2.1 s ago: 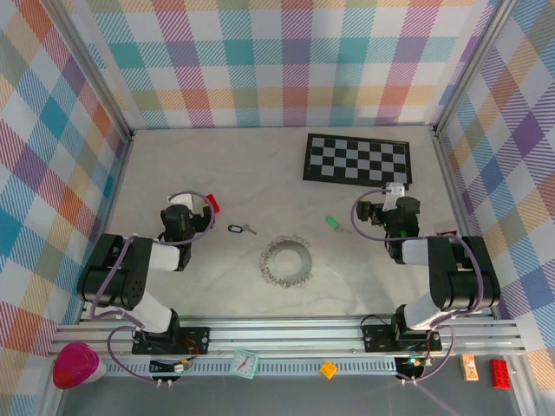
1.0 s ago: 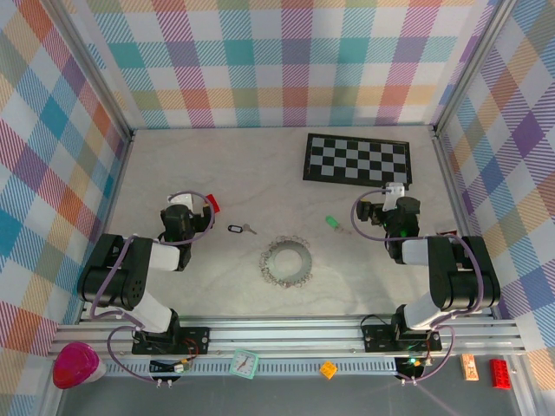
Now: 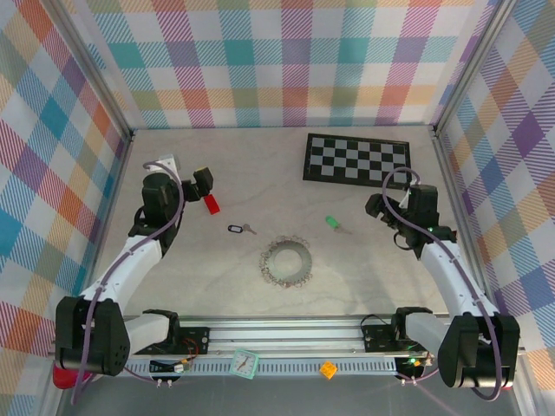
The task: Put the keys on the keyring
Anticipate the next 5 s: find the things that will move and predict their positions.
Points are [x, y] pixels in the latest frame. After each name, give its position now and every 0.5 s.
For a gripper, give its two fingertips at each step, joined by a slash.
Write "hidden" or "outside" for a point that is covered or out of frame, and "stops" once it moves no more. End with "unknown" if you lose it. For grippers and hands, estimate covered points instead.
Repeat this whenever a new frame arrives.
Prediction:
robot's left gripper: [174, 175]/[203, 169] [222, 222]/[244, 216] [227, 248]/[250, 238] [216, 252]/[239, 238] [212, 256]/[234, 241] [209, 257]/[231, 242] [210, 253]/[233, 239] [224, 229]/[252, 226] [242, 216]/[269, 213] [237, 215]/[264, 212] [238, 212]/[264, 212]
robot's right gripper: [372, 203]/[397, 215] [330, 243]/[345, 254] [317, 266]/[326, 274] [309, 276]/[316, 282] [308, 275]/[312, 279] [309, 275]/[311, 277] [311, 270]/[311, 270] [304, 260]/[304, 260] [305, 248]/[305, 248] [301, 250]/[307, 253] [301, 251]/[305, 253]

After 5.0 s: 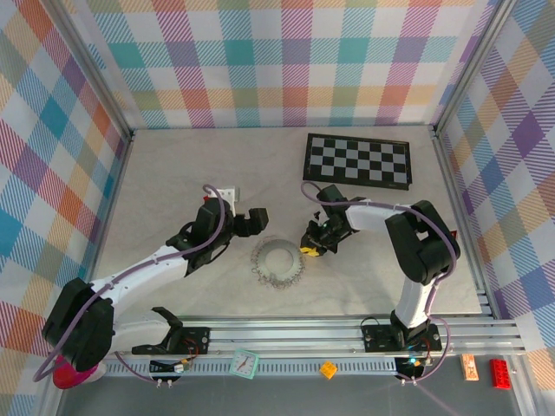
metal disc with small keyrings: [278, 262] [277, 262] [287, 242] [278, 248] [273, 254] [270, 258] [268, 260] [270, 256] [261, 231] [256, 233] [259, 246]
robot's left gripper: [238, 212]/[264, 211] [239, 212]/[264, 213] [229, 191]/[248, 199] [258, 210]/[261, 222] [267, 229]/[267, 238] [268, 232]/[268, 239] [269, 237]/[269, 240] [269, 235]/[269, 235] [251, 211]/[251, 211] [253, 223]/[253, 223] [257, 233]/[257, 233]
robot's right gripper: [301, 251]/[305, 253] [302, 252]/[302, 252] [294, 229]/[294, 229] [290, 223]/[290, 223] [279, 231]/[279, 231] [274, 234]/[274, 234] [271, 236]/[271, 235] [275, 230]/[279, 222] [265, 249]/[269, 243] [253, 241]/[256, 235] [267, 244]/[269, 237]

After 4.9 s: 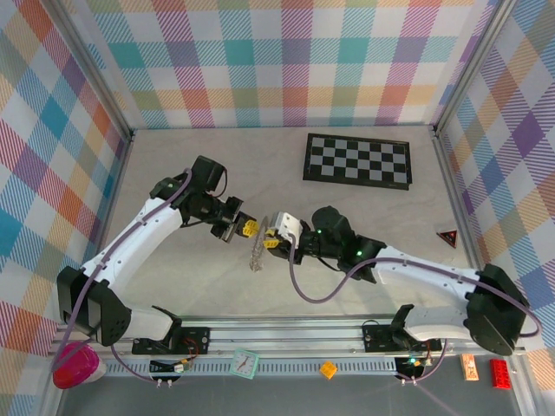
metal disc with small keyrings: [259, 244] [258, 250] [256, 257] [254, 263] [256, 262] [256, 257] [259, 257] [263, 260] [267, 262] [265, 262] [263, 263]
robot's left gripper: [257, 231]/[257, 231] [258, 242]/[258, 242] [259, 247]/[259, 247] [259, 243]/[259, 243] [259, 244]/[259, 244] [259, 242]/[259, 242] [216, 197]/[228, 186] [241, 224]/[246, 239] [258, 240]/[259, 248] [261, 245]/[261, 249] [264, 248]/[264, 248]
robot's right gripper: [264, 243]/[266, 236] [267, 247]/[269, 241] [259, 247]/[261, 242] [263, 250]/[265, 243] [261, 250]/[263, 243] [258, 245]/[258, 245] [264, 245]/[265, 245] [266, 247]/[266, 247] [266, 252]/[266, 252] [264, 250]/[264, 250] [274, 251]/[277, 240]

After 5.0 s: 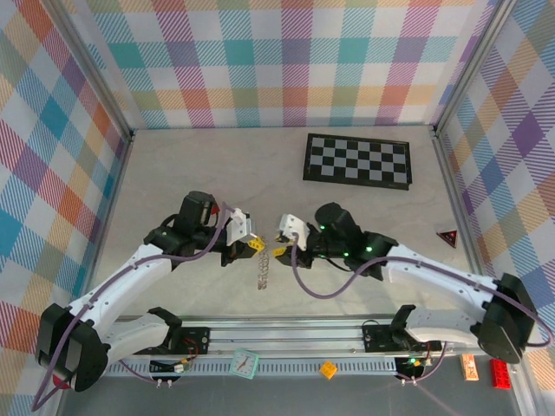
metal disc with small keyrings: [263, 263] [269, 256] [271, 243] [268, 255] [273, 259] [279, 251] [282, 256] [283, 263] [283, 262] [283, 274] [286, 257]
robot's left gripper: [264, 248]/[264, 248] [268, 242]/[268, 242] [267, 225]/[267, 225] [265, 230]/[265, 230] [270, 234]/[270, 234] [279, 246]/[279, 246] [282, 246]/[282, 246] [283, 249]/[283, 249] [284, 250]/[284, 255] [283, 254]/[283, 254] [285, 239]/[285, 239]
robot's right gripper: [273, 251]/[276, 240] [278, 249]/[281, 243] [299, 230]/[309, 226] [288, 237]/[297, 229] [282, 244]/[284, 235] [284, 254]/[286, 243] [287, 254]/[288, 244] [285, 251]/[285, 249] [286, 255]/[286, 255] [287, 259]/[288, 251] [330, 242]/[343, 240]

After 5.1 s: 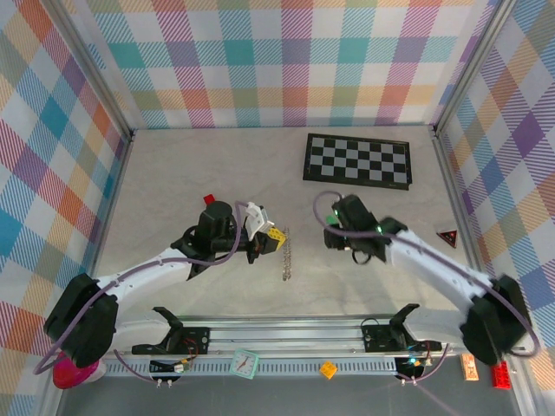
key with green tag: [336, 225] hidden [336, 225] [336, 225] [336, 225] [336, 226] [332, 227] hidden hidden [328, 248] [328, 248]
robot's right gripper: [330, 236]/[344, 235] [332, 233]/[342, 233] [335, 227]/[344, 229] [336, 223]/[341, 224] [337, 222]/[342, 223] [339, 224]/[341, 224] [335, 222]/[335, 222] [323, 243]/[323, 243] [321, 248]/[321, 248] stops

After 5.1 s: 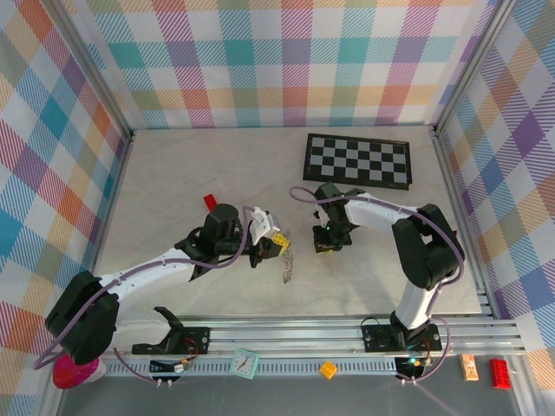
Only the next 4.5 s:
key with green tag: [328, 248] [328, 248] [328, 248] [328, 248] [328, 248] [321, 248] [310, 248] [301, 250] [298, 250] [296, 249]
robot's right gripper: [320, 252]/[323, 252] [321, 252]/[324, 252] [321, 250]/[323, 249] [321, 251]/[323, 250] [322, 250]/[324, 250] [323, 245]/[323, 245] [313, 241]/[314, 241] [302, 248]/[302, 248] [297, 250]/[298, 250] [296, 248]/[296, 248]

